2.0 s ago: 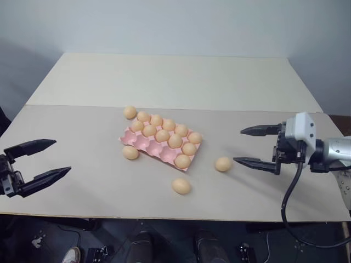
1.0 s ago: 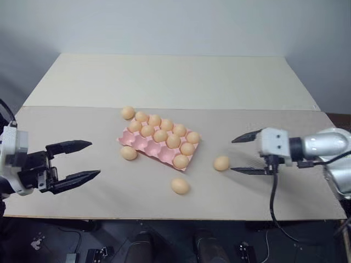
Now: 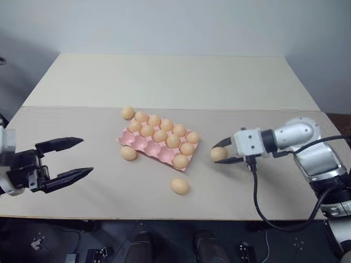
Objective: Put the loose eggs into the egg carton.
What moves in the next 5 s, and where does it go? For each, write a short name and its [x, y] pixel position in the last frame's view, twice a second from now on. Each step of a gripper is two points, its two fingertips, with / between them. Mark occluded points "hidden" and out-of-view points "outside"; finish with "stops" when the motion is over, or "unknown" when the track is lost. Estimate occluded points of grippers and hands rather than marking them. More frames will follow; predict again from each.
brown egg: [219, 154] [163, 150] [164, 153] stops
brown egg: [180, 186] [178, 186] [178, 186] [178, 186] [178, 186] [178, 186] [178, 186] [180, 189] [177, 172] [151, 141] [149, 145]
left gripper: [84, 140]/[94, 168] [73, 135]/[86, 162] [74, 138]/[86, 165] [76, 140]/[87, 167] [70, 150]/[79, 177] [72, 149]/[80, 177] [77, 152]/[85, 180] [76, 151]/[84, 179] [74, 149]/[83, 177] [65, 145]/[78, 171] [61, 145]/[75, 171]
right gripper: [212, 148]/[214, 162] [159, 142]/[159, 157] [160, 133]/[159, 158] [220, 129]/[218, 156] [233, 146]/[232, 175] [210, 154]/[210, 184] [177, 173]/[177, 201] [174, 177]/[174, 197] [173, 164]/[171, 179] [149, 131]/[144, 146] [148, 124]/[142, 147]

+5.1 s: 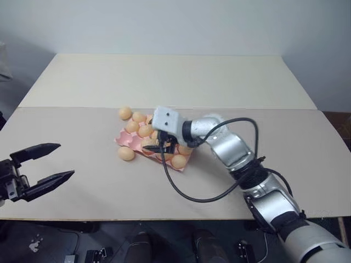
brown egg: [127, 153] [126, 154] [127, 154] [129, 153] [129, 153] [129, 153] [128, 158] [128, 162] [132, 164] [134, 158] [135, 164]
left gripper: [61, 145]/[75, 171] [68, 144]/[80, 170] [90, 144]/[98, 170] [123, 140]/[126, 165] [126, 144]/[126, 168] [128, 146]/[125, 169] [126, 151]/[124, 171] [124, 155]/[122, 173] [124, 162]/[123, 168] [126, 153]/[123, 169] [135, 149]/[130, 169]
right gripper: [148, 123]/[142, 147] [204, 123]/[198, 148] [230, 138]/[226, 165] [227, 135]/[223, 163] [227, 135]/[222, 163] [226, 135]/[221, 163] [225, 134]/[220, 163] stops

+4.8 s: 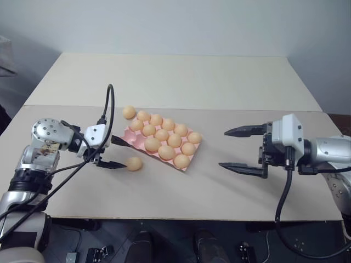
brown egg: [134, 164] [137, 165] [138, 167] [128, 133] [132, 136] [137, 139] [136, 141] [139, 140] stops
left gripper: [132, 146]/[127, 166] [140, 155]/[136, 175] [142, 161]/[140, 173] [130, 125]/[133, 138] [121, 114]/[127, 131] [112, 103]/[121, 124] [76, 115]/[87, 139] [81, 111]/[96, 132] [92, 104]/[110, 120] [121, 106]/[132, 111] [129, 109]/[138, 112]
right gripper: [224, 134]/[218, 163] [224, 133]/[218, 162] [225, 132]/[218, 161] [225, 131]/[220, 162] [226, 130]/[221, 161] [227, 130]/[221, 160] [228, 128]/[222, 158] [227, 126]/[221, 156] [227, 124]/[220, 153] [228, 126]/[219, 156] [229, 128]/[219, 157]

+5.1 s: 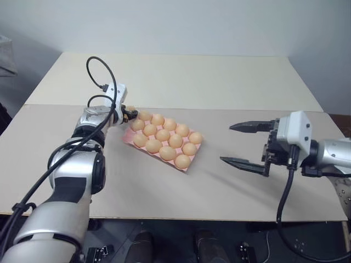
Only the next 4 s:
brown egg: [129, 112] [119, 116] [106, 120] [101, 119] [125, 129] [125, 134] stops
left gripper: [130, 109]/[138, 112] [119, 112]/[126, 115] [105, 115]/[111, 120] [99, 112]/[105, 122] [124, 122]/[128, 131] [123, 125]/[128, 136] [105, 128]/[112, 147] [83, 141]/[90, 166] [81, 145]/[91, 172]
right gripper: [229, 128]/[219, 157] [229, 125]/[219, 155] [227, 125]/[216, 156] [225, 127]/[214, 158] [224, 126]/[215, 158] [225, 128]/[215, 159] [226, 128]/[217, 158] [227, 131]/[219, 159] [227, 139]/[221, 167]

